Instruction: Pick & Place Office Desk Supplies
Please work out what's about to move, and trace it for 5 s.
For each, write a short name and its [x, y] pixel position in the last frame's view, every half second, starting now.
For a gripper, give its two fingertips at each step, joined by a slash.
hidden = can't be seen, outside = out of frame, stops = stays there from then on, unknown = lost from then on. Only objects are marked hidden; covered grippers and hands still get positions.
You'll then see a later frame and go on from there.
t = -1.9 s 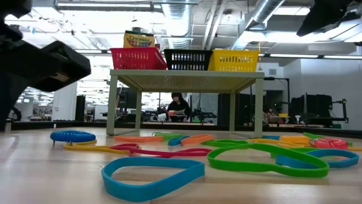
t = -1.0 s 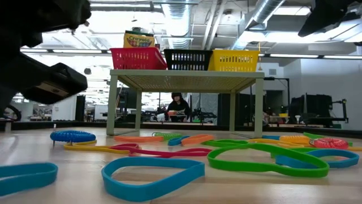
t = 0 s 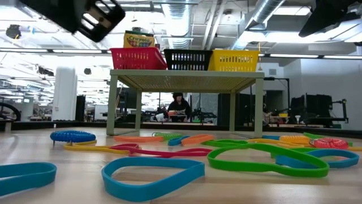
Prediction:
blue rubber band: [15, 179] [17, 179] [18, 180] [7, 172] hidden hidden hidden hidden hidden hidden hidden
robot's left gripper: [77, 30]/[59, 19] [85, 128]/outside [68, 182]/[4, 198] [58, 159]/[58, 159] outside [183, 23]/[183, 23] [185, 26]/[187, 26] outside outside outside outside
robot's right gripper: [308, 26]/[301, 36] [310, 26]/[302, 36] [314, 26]/[305, 37] [314, 26]/[305, 38] [314, 26]/[305, 38] [298, 33]/[294, 43] [288, 35]/[287, 44] [280, 24]/[280, 37] [266, 32]/[270, 43] [277, 66]/[284, 70] [292, 96]/[299, 99]

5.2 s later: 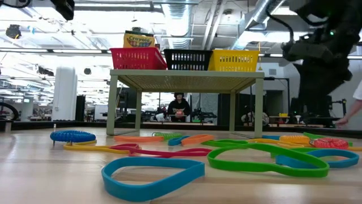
green rubber band: [327, 139] [327, 139] [336, 140] [332, 129] [296, 90] [229, 42] [202, 46] hidden hidden hidden hidden
robot's right gripper: [299, 107]/[308, 109] [321, 129]/[330, 131] [329, 150]/[334, 147] [336, 141]/[337, 141] [289, 55]/[289, 55] [223, 23]/[223, 23] [203, 38]/[203, 38] [195, 42]/[201, 44] [223, 3]/[230, 15] [280, 59]/[289, 67] [288, 108]/[295, 110]

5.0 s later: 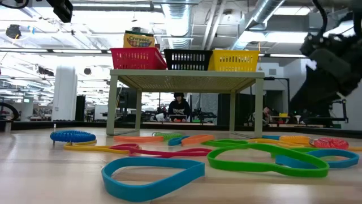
blue rubber band: [275, 138] [275, 138] [275, 138] [275, 138] [275, 138] [278, 128] [269, 87] [231, 39] [191, 46] [187, 56] hidden
robot's right gripper: [288, 108]/[295, 110] [287, 125]/[292, 126] [287, 127]/[291, 128] [285, 139]/[290, 138] [285, 143]/[288, 142] [281, 121]/[281, 121] [278, 74]/[278, 74] [238, 24]/[238, 24] [193, 37]/[193, 37] [191, 35]/[198, 37] [266, 13]/[269, 29]

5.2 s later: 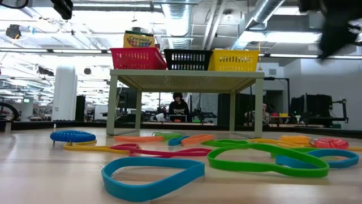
orange rubber band: hidden hidden hidden hidden hidden [228, 13] [195, 42] hidden hidden hidden hidden
robot's right gripper: [322, 52]/[322, 66] outside outside outside outside [259, 16]/[259, 16] [197, 50]/[197, 50] [191, 44]/[198, 49] [268, 8]/[272, 18] outside/[357, 88] outside/[357, 145]

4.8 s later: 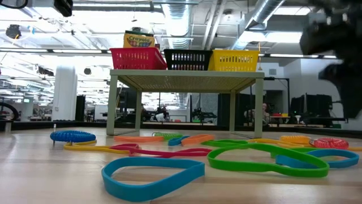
yellow rubber band: [348, 148] [348, 148] [347, 148] [277, 70] [218, 34] [195, 54] hidden hidden hidden hidden hidden
red spiral coil keychain: [330, 143] [330, 143] [330, 143] [316, 142] [308, 142] stops
robot's right gripper: outside/[352, 123] outside outside [299, 53]/[299, 53] [213, 17]/[213, 17] [193, 47]/[194, 48] [213, 23]/[217, 30] [312, 14]/[311, 27] outside outside outside

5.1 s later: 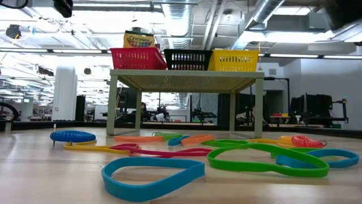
orange rubber band: hidden hidden hidden hidden hidden hidden hidden hidden hidden [299, 66] [223, 37]
robot's right gripper: outside [230, 21]/[230, 21] [193, 48]/[193, 49] [196, 42]/[200, 45] outside/[317, 16] outside outside outside outside [298, 48]/[298, 48] [207, 43]/[207, 43]

